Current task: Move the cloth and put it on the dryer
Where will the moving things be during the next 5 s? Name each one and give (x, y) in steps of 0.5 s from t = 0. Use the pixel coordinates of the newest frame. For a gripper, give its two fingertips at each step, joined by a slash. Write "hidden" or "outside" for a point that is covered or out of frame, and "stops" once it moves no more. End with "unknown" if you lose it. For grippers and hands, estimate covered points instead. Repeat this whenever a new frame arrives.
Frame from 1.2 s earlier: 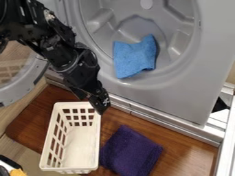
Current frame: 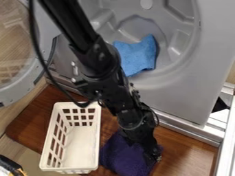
purple cloth: (130, 152) (130, 152) (130, 153) (116, 149) (106, 121) (106, 83) (113, 51) (123, 48) (128, 47) stops
white plastic basket: (72, 138) (72, 138) (72, 138) (65, 139) stops
black robot gripper: (151, 167)/(160, 159) (152, 166)/(161, 162) (153, 164)/(163, 164) (135, 156)/(144, 154) (121, 122)/(129, 119) (120, 80)/(128, 77) (127, 46)/(135, 44) (139, 45)/(146, 41) (146, 47)/(153, 42) (146, 49)/(155, 41) (138, 63)/(147, 54)

